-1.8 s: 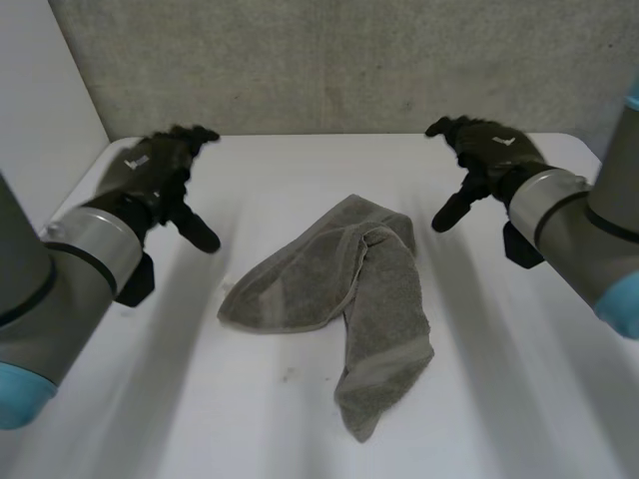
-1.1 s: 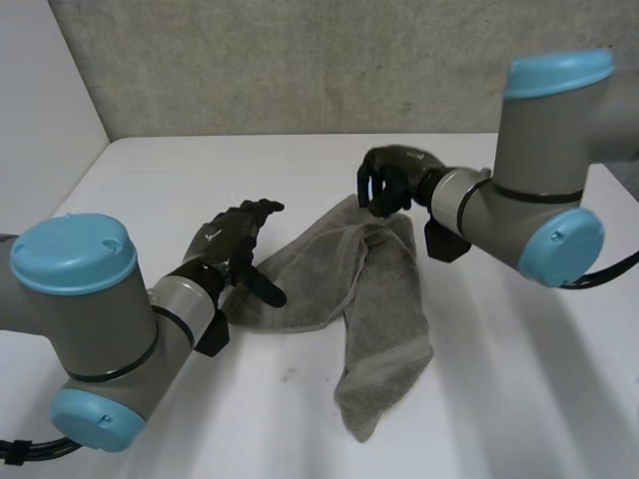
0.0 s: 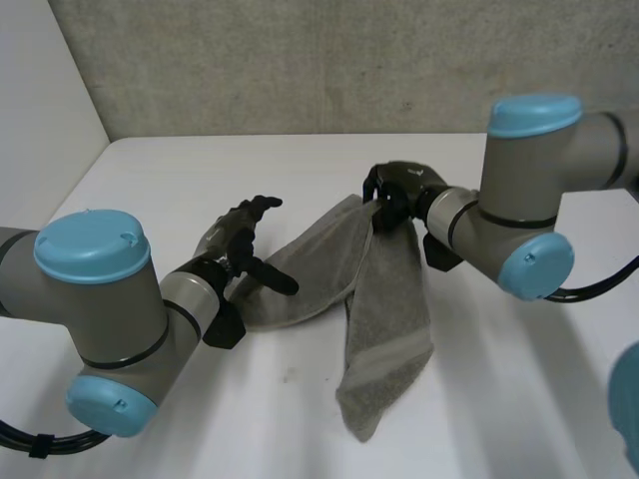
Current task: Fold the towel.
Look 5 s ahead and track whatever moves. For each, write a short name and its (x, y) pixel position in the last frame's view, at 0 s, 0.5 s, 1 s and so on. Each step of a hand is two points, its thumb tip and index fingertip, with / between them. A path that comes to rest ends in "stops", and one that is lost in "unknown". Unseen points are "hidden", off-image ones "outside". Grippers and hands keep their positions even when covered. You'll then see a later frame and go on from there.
gray towel: (352, 292) (357, 291) (363, 269) (374, 162) (385, 55) (366, 65) (326, 153) (287, 242) (300, 237) (313, 232) (328, 228)
left hand: (294, 288)/(280, 203) (310, 298)/(293, 221) (323, 306)/(304, 237) outside outside outside outside (177, 181)/(194, 149) (176, 188)/(193, 156) (174, 195)/(192, 163) (181, 196)/(198, 165)
right hand: (378, 225)/(367, 200) (370, 212)/(359, 186) (363, 202)/(352, 176) outside outside outside outside (411, 314)/(388, 264) (439, 262)/(416, 223) (466, 210)/(444, 181) (485, 165)/(462, 142)

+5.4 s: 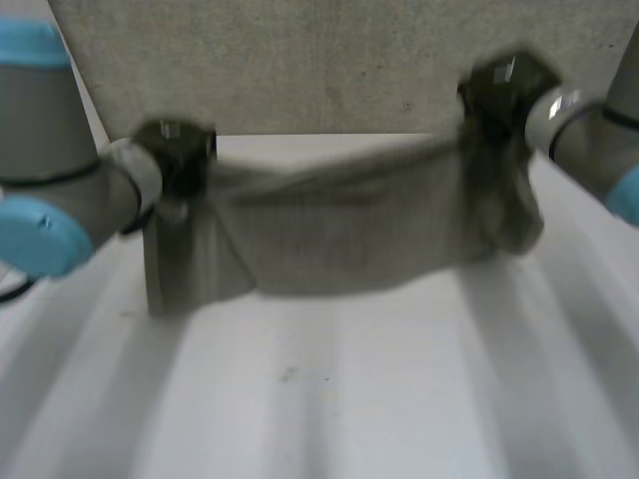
gray towel: (341, 227) (319, 76) (315, 198) (312, 241) (310, 241) (310, 241) (310, 241) (310, 241) (310, 241) (316, 237) (332, 238)
left hand: (196, 190)/(211, 160) (163, 98)/(180, 65) (173, 225)/(197, 163) (222, 302)/(251, 236) (244, 315)/(269, 261) (232, 304)/(250, 264) (221, 292)/(231, 266) (261, 313)/(275, 291) (258, 298)/(271, 276) (254, 272)/(267, 249) (225, 234)/(243, 209)
right hand: (489, 137)/(466, 116) (481, 92)/(457, 72) (461, 213)/(436, 189) (450, 236)/(426, 212) (447, 222)/(424, 199) (446, 220)/(423, 197) (444, 219)/(421, 196) (446, 219)/(423, 195) (446, 220)/(423, 197) (448, 216)/(425, 193) (464, 213)/(437, 190)

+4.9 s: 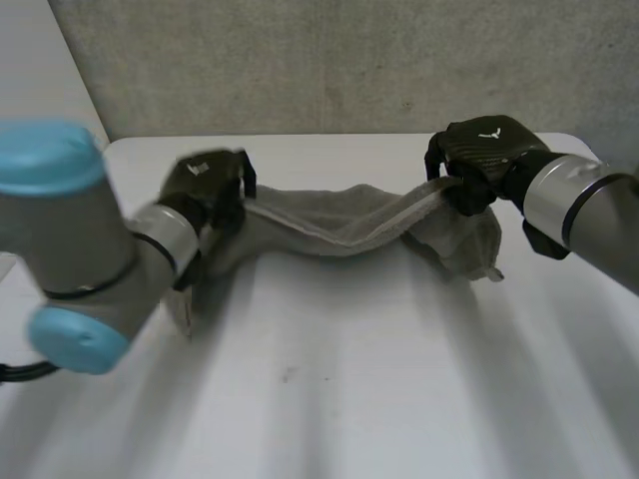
gray towel: (329, 230) (342, 273) (325, 120) (307, 155) (304, 231) (307, 228) (308, 228) (304, 241) (301, 255) (298, 265) (297, 268)
left hand: (235, 222)/(251, 196) (189, 281)/(211, 261) (184, 137)/(204, 109) (183, 209)/(202, 182) (177, 288)/(195, 264) (153, 280)/(168, 257) (137, 270)/(149, 248) (149, 252)/(163, 232) (161, 235)/(177, 216) (165, 229)/(187, 186) (160, 243)/(188, 161)
right hand: (458, 202)/(433, 179) (487, 260)/(454, 237) (477, 109)/(453, 83) (465, 186)/(441, 159) (465, 264)/(440, 241) (480, 257)/(457, 236) (492, 250)/(471, 229) (489, 239)/(468, 214) (486, 227)/(465, 199) (486, 234)/(459, 186) (490, 273)/(459, 217)

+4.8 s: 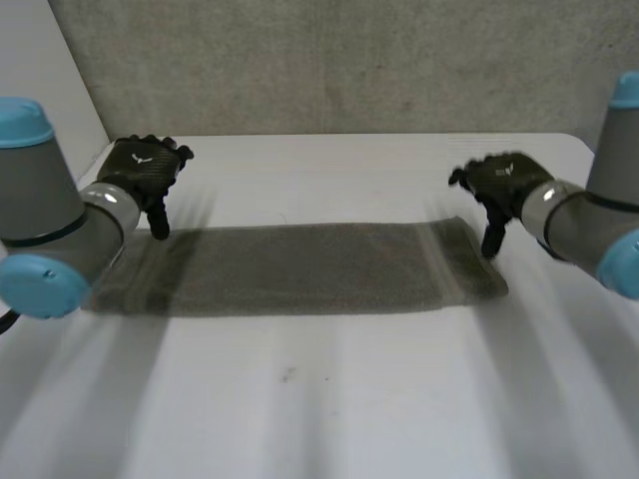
gray towel: (297, 268) (297, 268) (363, 274) (406, 281) (377, 287) (368, 290) (362, 289) (348, 292) (332, 296) (316, 300) (314, 303)
left hand: (162, 236)/(190, 156) (158, 255)/(186, 170) (158, 259)/(186, 172) (154, 261)/(183, 172) (151, 261)/(179, 171) (154, 263)/(182, 172) (157, 267)/(185, 177) (188, 263)/(215, 170) (225, 257)/(252, 160) (263, 250)/(290, 151) (263, 303)/(282, 214)
right hand: (488, 253)/(452, 182) (493, 302)/(469, 269) (562, 249)/(543, 224) (453, 194)/(430, 162) (328, 269)/(296, 233) (361, 287)/(314, 215) (454, 330)/(412, 278) (445, 325)/(409, 267) (409, 306)/(379, 232) (372, 287)/(348, 197) (362, 310)/(341, 228)

